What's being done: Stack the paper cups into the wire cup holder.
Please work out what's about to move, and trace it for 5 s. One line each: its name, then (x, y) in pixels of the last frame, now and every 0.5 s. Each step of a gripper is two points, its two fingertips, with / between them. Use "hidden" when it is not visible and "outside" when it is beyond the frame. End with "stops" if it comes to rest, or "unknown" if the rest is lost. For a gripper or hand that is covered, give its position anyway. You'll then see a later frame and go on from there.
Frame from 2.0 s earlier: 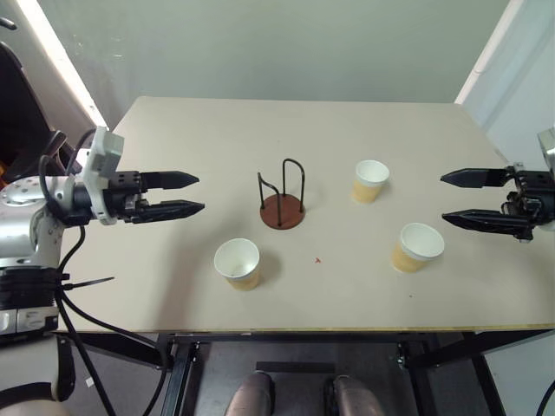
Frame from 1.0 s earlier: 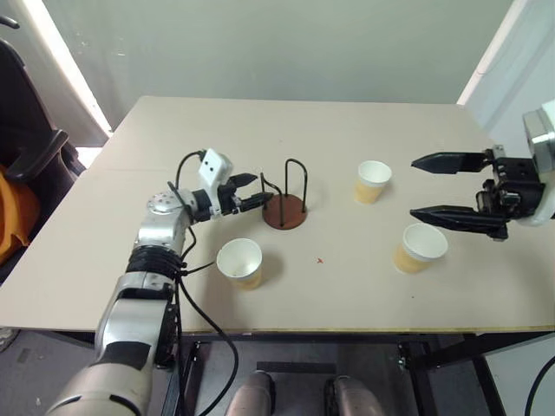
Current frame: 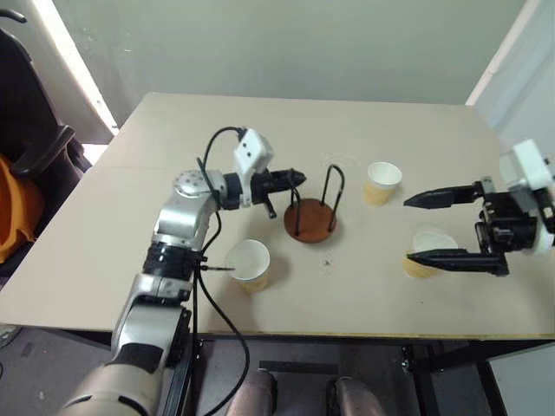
wire cup holder with wooden base: (312, 211) (328, 257) (337, 280) stops
yellow and white paper cup: (423, 250) (423, 250) (423, 250) (423, 250) (423, 250) (423, 250) (422, 238) (405, 199) (356, 233) (338, 264) (335, 270)
left gripper: (304, 176)/(306, 179) (324, 218)/(326, 222) (337, 238)/(340, 249) (326, 219)/(334, 253) (303, 197)/(304, 241) (284, 194)/(279, 247) (276, 198)/(270, 254) (266, 192)/(262, 246) (266, 192)/(262, 246) (264, 177)/(265, 229) (264, 164)/(274, 209)
right gripper: (403, 204)/(407, 256) (399, 227)/(400, 275) (399, 226)/(399, 273) (407, 229)/(406, 275) (429, 233)/(427, 275) (425, 243)/(423, 275) (425, 238)/(421, 254) (424, 204)/(412, 217) (375, 227)/(374, 246) (356, 207)/(374, 245) (364, 169)/(370, 206)

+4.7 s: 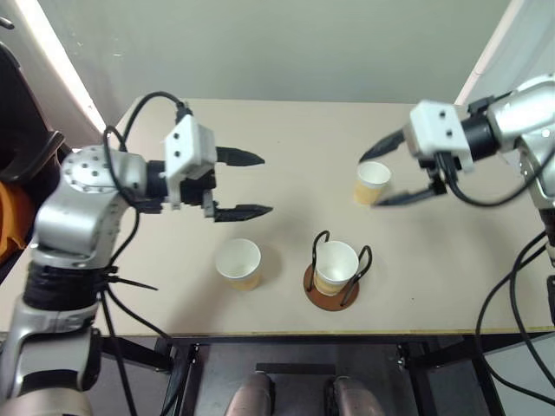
yellow and white paper cup: (375, 182) (375, 182) (375, 176) (372, 170) (353, 204) (351, 241) (337, 256) (331, 264) stops
yellow and white paper cup: (239, 264) (239, 264) (239, 264) (239, 264) (239, 264) (239, 264) (239, 264) (239, 264) (239, 264) (239, 264) (248, 246)
left gripper: (265, 161)/(273, 208) (263, 166)/(274, 210) (265, 173)/(276, 218) (272, 185)/(276, 235) (271, 195)/(268, 248) (265, 192)/(264, 244) (266, 194)/(265, 245) (262, 191)/(257, 239) (256, 195)/(244, 235) (257, 224)/(245, 250) (261, 223)/(257, 233)
right gripper: (359, 161)/(371, 205) (367, 174)/(370, 206) (375, 177)/(372, 197) (381, 175)/(376, 185) (370, 215)/(365, 229) (362, 255)/(362, 264) (341, 245)/(367, 272) (326, 225)/(356, 266) (324, 202)/(336, 248) (334, 200)/(341, 247) (368, 192)/(373, 241)

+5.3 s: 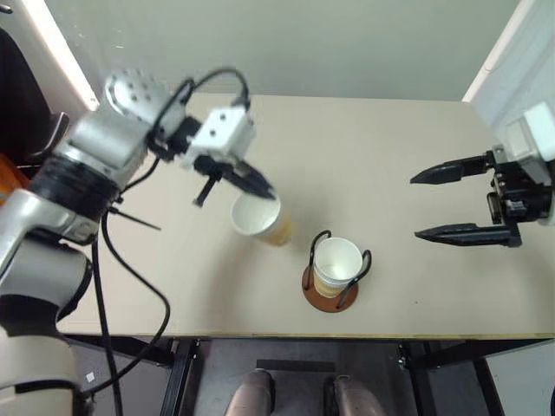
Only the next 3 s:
yellow and white paper cup: (261, 218) (314, 214) (336, 224) (343, 241) (349, 258) (345, 260) (344, 259)
left gripper: (273, 190)/(275, 198) (328, 184)/(329, 195) (354, 193)/(351, 206) (362, 205)/(351, 223) (371, 217)/(351, 240) (317, 187)/(305, 213) (244, 203)/(244, 227)
right gripper: (410, 181)/(415, 234) (411, 182)/(410, 233) (413, 186)/(411, 239) (412, 198)/(413, 255) (411, 211)/(414, 271) (415, 207)/(412, 257) (412, 200)/(407, 241)

